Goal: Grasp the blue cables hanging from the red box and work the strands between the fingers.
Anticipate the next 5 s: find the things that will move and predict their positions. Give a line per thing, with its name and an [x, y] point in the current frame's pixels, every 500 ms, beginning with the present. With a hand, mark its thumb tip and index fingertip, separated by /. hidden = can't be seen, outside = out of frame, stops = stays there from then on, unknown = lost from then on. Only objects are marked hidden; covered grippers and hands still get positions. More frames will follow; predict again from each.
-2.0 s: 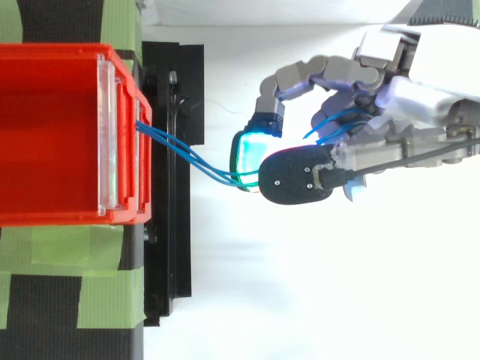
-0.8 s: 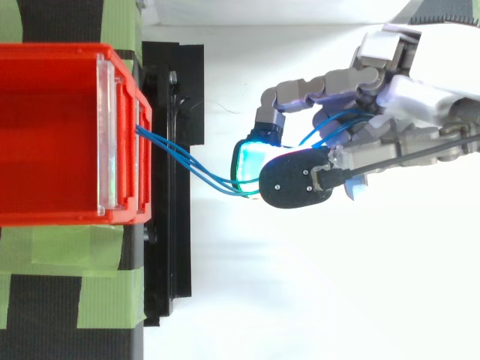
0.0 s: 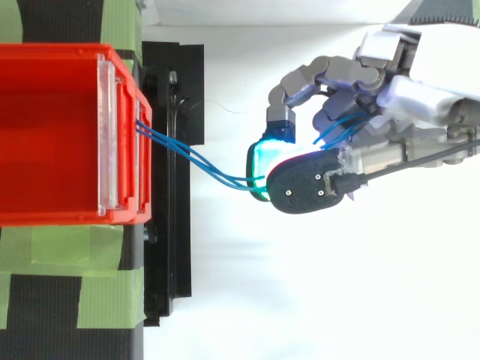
five-fingered robot hand: [269, 187]/[265, 198] [259, 175]/[250, 193] [259, 176]/[249, 195] [262, 185]/[253, 194] [259, 190]/[252, 188] [263, 197]/[257, 187] [258, 200]/[261, 190] [268, 204]/[264, 192] [278, 210]/[264, 194] [265, 207]/[254, 190] [260, 202]/[245, 187]

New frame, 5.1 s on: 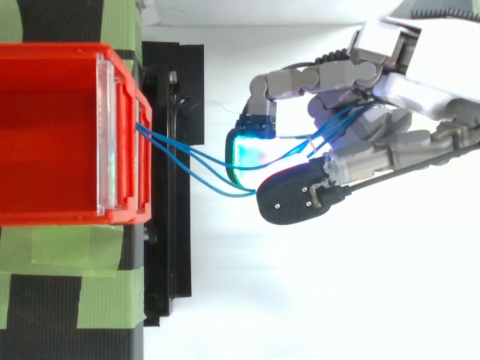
five-fingered robot hand: [259, 202]/[244, 187] [261, 204]/[245, 184] [267, 212]/[253, 185] [269, 213]/[248, 183] [271, 214]/[242, 181] [274, 216]/[240, 181] [279, 222]/[251, 189] [283, 229]/[262, 196] [277, 220]/[257, 196] [270, 211]/[252, 196] [271, 212]/[250, 193]

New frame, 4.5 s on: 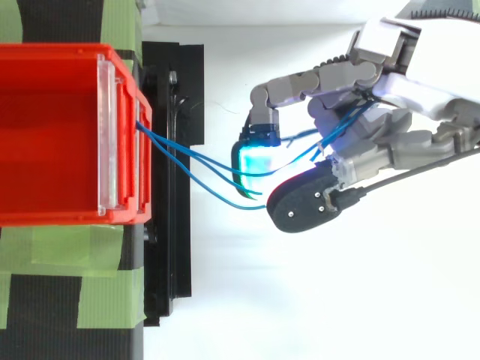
blue cables: [256, 178] [256, 178] [256, 177] [256, 177] [256, 177] [256, 177] [258, 186] [264, 215] [268, 233] stops
five-fingered robot hand: [270, 211]/[252, 196] [271, 212]/[250, 193] [273, 214]/[247, 190] [273, 216]/[245, 187] [268, 216]/[244, 183] [265, 204]/[241, 179] [270, 218]/[247, 188] [288, 253]/[253, 223] [307, 276]/[263, 247] [310, 278]/[267, 253] [301, 267]/[266, 248]

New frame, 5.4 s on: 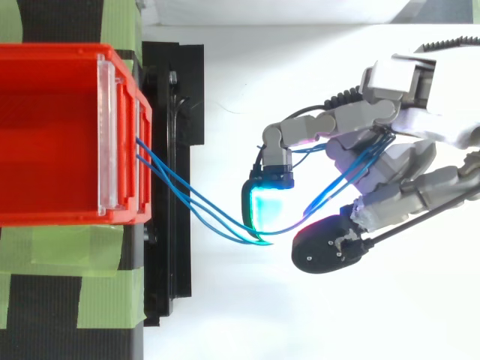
blue cables: [269, 232] [269, 225] [272, 236] [275, 249] [275, 248] [274, 242] [273, 236] [269, 227] [270, 239] [270, 247] [270, 247]
five-fingered robot hand: [294, 256]/[260, 239] [295, 262]/[256, 226] [319, 282]/[278, 238] [318, 282]/[294, 253] [310, 279]/[287, 252] [297, 275]/[283, 243] [292, 271]/[282, 235] [286, 264]/[279, 224] [289, 278]/[282, 235] [290, 287]/[284, 241] [290, 286]/[284, 241]

